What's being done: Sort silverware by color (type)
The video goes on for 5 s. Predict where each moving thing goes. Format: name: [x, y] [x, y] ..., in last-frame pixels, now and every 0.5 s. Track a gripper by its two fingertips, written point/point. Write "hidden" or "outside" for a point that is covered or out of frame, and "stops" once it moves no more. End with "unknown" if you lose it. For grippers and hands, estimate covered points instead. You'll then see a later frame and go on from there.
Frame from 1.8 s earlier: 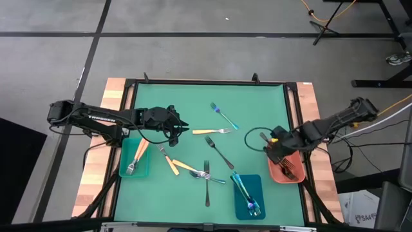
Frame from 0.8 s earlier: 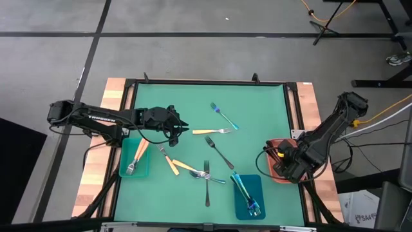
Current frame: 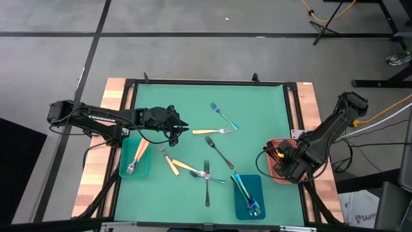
robot's right gripper: [280, 160]/[283, 158] [280, 160]/[283, 158] [280, 161]/[283, 158] [278, 162]/[281, 159] [266, 147]/[269, 143] [246, 131]/[247, 126] [223, 121]/[223, 117] [214, 127]/[214, 124] [214, 132]/[214, 128] stops

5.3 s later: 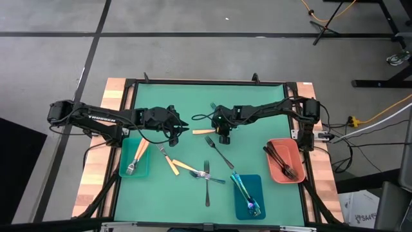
wooden-handled fork: [212, 131] [209, 129] [206, 127] [201, 121] [195, 110] [191, 109] [189, 110] [188, 111] stops
robot's left gripper: [188, 125]/[189, 129] [188, 125]/[189, 129] [188, 125]/[189, 129] [187, 120]/[189, 123] [186, 115]/[188, 117] [186, 109]/[188, 110] stops
robot's right gripper: [216, 133]/[217, 129] [217, 131]/[217, 131] [214, 130]/[214, 130] [205, 122]/[205, 122] [199, 113]/[199, 113] [194, 112]/[194, 112] [192, 115]/[192, 115] stops

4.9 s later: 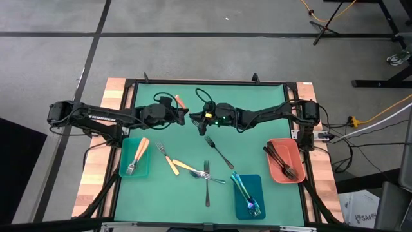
wooden-handled fork: [187, 111] [181, 123] [174, 134] [146, 152] [138, 159] [137, 159] [137, 157] [138, 157] [143, 157] stops
robot's left gripper: [187, 109]/[188, 109] [186, 109]/[187, 110] [181, 126]/[181, 127] [148, 153]/[149, 154] [143, 154]/[144, 154] [142, 156]/[143, 157] [142, 151]/[143, 152] [140, 145]/[141, 146] [139, 143]/[142, 145] [140, 147]/[143, 149] [162, 148]/[164, 149]
robot's right gripper: [190, 117]/[190, 117] [190, 119]/[191, 117] [194, 121]/[196, 118] [195, 121]/[196, 118] [195, 121]/[197, 118] [196, 122]/[197, 119] [196, 122]/[197, 119] [196, 122]/[197, 119] [196, 122]/[198, 119] stops

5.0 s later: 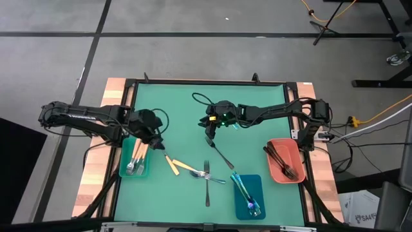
wooden-handled fork: [168, 160] [168, 160] [168, 160] [168, 160] [168, 160] [168, 160] [171, 160] [175, 160] [180, 160] [184, 159] [179, 154]
robot's left gripper: [162, 148]/[164, 149] [174, 136]/[175, 138] [175, 136]/[176, 139] [178, 156]/[177, 161] [171, 158]/[169, 162] [170, 159]/[168, 163] [169, 160]/[168, 162] [169, 160]/[168, 162] [179, 162]/[178, 163] [189, 158]/[189, 160] [184, 152]/[184, 154]

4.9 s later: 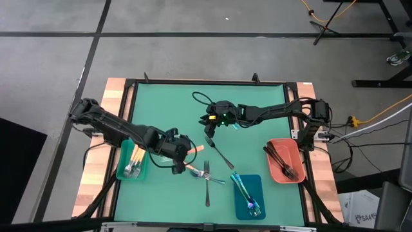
wooden-handled fork: [183, 154] [165, 151] [153, 151] [142, 154] [135, 156] [133, 157] stops
robot's left gripper: [186, 152]/[187, 154] [167, 149]/[168, 150] [155, 149]/[156, 150] [142, 152]/[144, 153] [135, 152]/[136, 152] [133, 152]/[134, 153] [132, 154]/[135, 155] [132, 154]/[135, 155] [132, 155]/[134, 157] [144, 152]/[147, 154] [159, 141]/[161, 143]

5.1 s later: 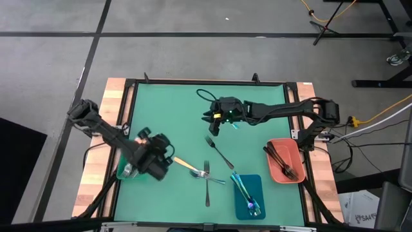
iridescent fork: [225, 116] [225, 116] [225, 116] [225, 116] [225, 116] [225, 116] [224, 116] [223, 117] [223, 117] [214, 125] [206, 133]
robot's left gripper: [162, 140]/[164, 142] [184, 136]/[185, 139] [198, 126]/[198, 129] [198, 125]/[199, 128] [198, 125]/[199, 128] [198, 125]/[199, 128] [198, 125]/[199, 128] [198, 125]/[199, 128] [198, 126]/[199, 129] [188, 126]/[189, 129] [172, 122]/[173, 125]
robot's right gripper: [202, 118]/[204, 115] [214, 116]/[215, 112] [222, 106]/[224, 103] [221, 111]/[224, 108] [222, 114]/[224, 112] [221, 116]/[223, 113] [220, 118]/[222, 115] [221, 116]/[221, 116] [221, 116]/[221, 116] [215, 119]/[215, 119] [200, 131]/[200, 131]

